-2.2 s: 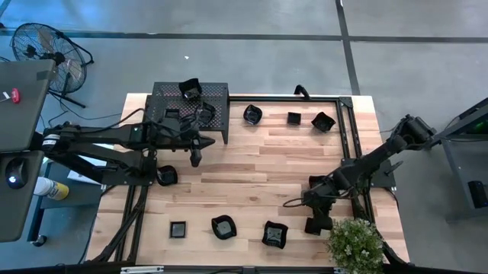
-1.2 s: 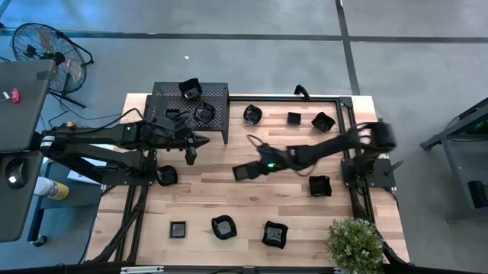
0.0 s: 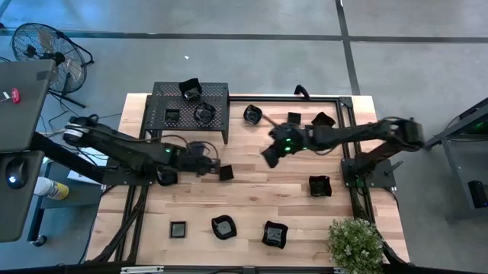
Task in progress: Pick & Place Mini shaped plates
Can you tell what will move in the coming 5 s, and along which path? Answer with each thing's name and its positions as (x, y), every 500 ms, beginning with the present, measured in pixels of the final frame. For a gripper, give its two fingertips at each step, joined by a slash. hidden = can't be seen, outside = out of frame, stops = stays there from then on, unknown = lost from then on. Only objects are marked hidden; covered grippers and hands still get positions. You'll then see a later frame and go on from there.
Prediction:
small black square dish: (226, 173) (226, 173) (226, 172) (219, 167) (183, 127) (176, 118) (171, 111) (172, 113) stops
robot's left gripper: (214, 165)/(214, 165) (215, 173)/(220, 172) (218, 172)/(219, 172) (214, 163)/(214, 163) (176, 122)/(176, 122) (164, 108)/(164, 108) (162, 105)/(162, 105) (163, 109)/(163, 109) (162, 110)/(166, 109) stops
robot's right gripper: (262, 154)/(263, 154) (279, 145)/(280, 145) (281, 143)/(281, 142) (281, 142)/(281, 142) (280, 142)/(280, 142) (279, 139)/(279, 139) stops

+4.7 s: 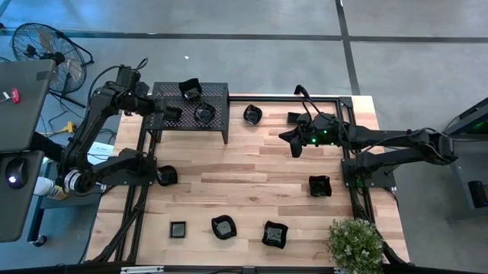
robot's left gripper: (160, 110)/(161, 110) (162, 110)/(166, 110) (166, 112)/(169, 112) (169, 111)/(169, 111) (173, 109)/(173, 109) (171, 109)/(173, 109) (177, 110)/(177, 110) (172, 111)/(172, 111) (165, 110)/(165, 110) (194, 110)/(194, 110) (206, 125)/(206, 125)
robot's right gripper: (278, 136)/(278, 136) (278, 136)/(278, 136) (278, 136)/(279, 136) (279, 135)/(279, 135) (279, 135)/(279, 135) (279, 135)/(279, 135) (279, 135)/(279, 135) (279, 135)/(279, 135) (279, 135)/(279, 135) (294, 133)/(294, 132) (318, 118)/(323, 119)

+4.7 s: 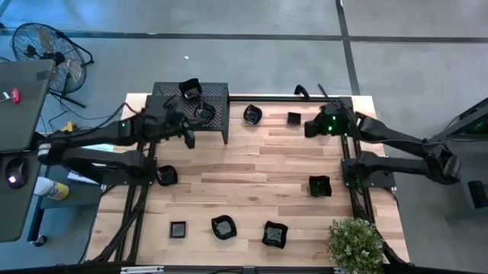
black flared square dish: (323, 122) (323, 122) (323, 122) (322, 121) (321, 120) (305, 125) (255, 163) (238, 167) (221, 172) stops
robot's left gripper: (205, 120)/(205, 120) (203, 124)/(203, 124) (195, 123)/(195, 123) (194, 123)/(194, 123) (194, 123)/(194, 123) (194, 123)/(194, 123) (196, 129)/(196, 129) (195, 135)/(195, 136) (200, 146)/(200, 146) (206, 158)/(206, 158) (209, 165)/(211, 168)
robot's right gripper: (306, 124)/(307, 124) (325, 124)/(332, 126) (332, 124)/(339, 127) (327, 126)/(332, 128) (327, 127)/(328, 127) (314, 122)/(314, 122) (263, 160)/(263, 160) (229, 167)/(229, 167) (227, 160)/(229, 157) (248, 155)/(249, 154) (266, 143)/(266, 143)

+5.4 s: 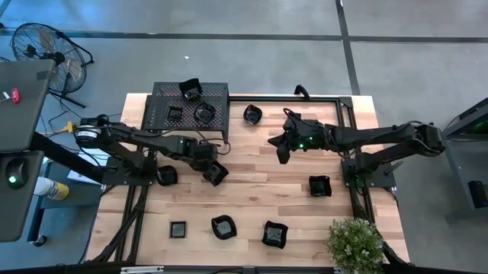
black flared square dish: (216, 174) (210, 145) (203, 123) (196, 101) (191, 84) (191, 87) stops
robot's left gripper: (209, 168)/(209, 169) (201, 137)/(201, 137) (183, 80)/(183, 80) (181, 73)/(181, 73) (184, 77)/(184, 77) (184, 77)/(184, 78) (183, 74)/(183, 75) (206, 90)/(206, 90) (199, 117)/(199, 117) (201, 121)/(201, 121) (201, 122)/(201, 122)
robot's right gripper: (268, 141)/(268, 141) (268, 141)/(268, 141) (267, 140)/(267, 140) (267, 141)/(267, 141) (267, 141)/(267, 141) (267, 141)/(267, 140) (267, 141)/(267, 141) (271, 132)/(271, 132) (268, 116)/(269, 115) (260, 117)/(264, 117) (260, 117)/(260, 117)

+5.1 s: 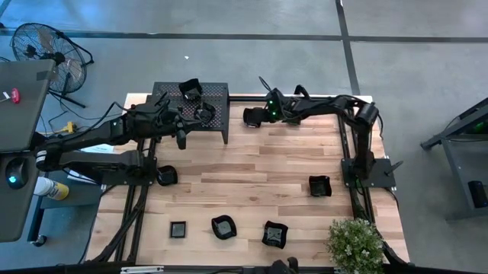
black rounded dish: (252, 117) (255, 132) (239, 155) (232, 161) (229, 163) (230, 163) (230, 164) (230, 166) (230, 167) (234, 163) (219, 133)
robot's left gripper: (201, 122)/(201, 122) (201, 122)/(201, 122) (202, 123)/(202, 123) (199, 127)/(199, 127) (203, 141)/(203, 141) (214, 163)/(215, 163) (218, 162)/(222, 162) (220, 163)/(221, 163) (219, 164)/(222, 164) (225, 164)/(225, 164) (204, 123)/(204, 123)
robot's right gripper: (260, 118)/(260, 118) (265, 133)/(265, 133) (249, 157)/(249, 157) (238, 162)/(240, 162) (246, 157)/(247, 156) (268, 149)/(268, 149) (277, 141)/(277, 141) stops

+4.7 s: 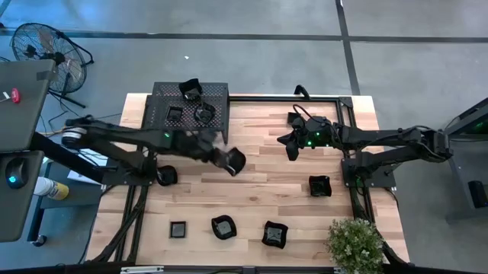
black rounded dish: (235, 161) (209, 115) (205, 113) stops
robot's left gripper: (226, 155)/(226, 155) (197, 111)/(197, 111) (193, 109)/(193, 109) (193, 109)/(195, 109) (191, 111)/(192, 112) (199, 110)/(199, 110) (216, 156)/(216, 156) (190, 202)/(190, 202) (175, 218)/(175, 219) (176, 218)/(176, 223) (175, 226)/(175, 227)
robot's right gripper: (277, 140)/(277, 139) (276, 140)/(276, 140) (276, 140)/(276, 140) (276, 140)/(276, 140) (276, 140)/(276, 140) (279, 144)/(279, 144) (284, 166)/(284, 166) (285, 181)/(285, 181) (278, 188)/(278, 188) stops

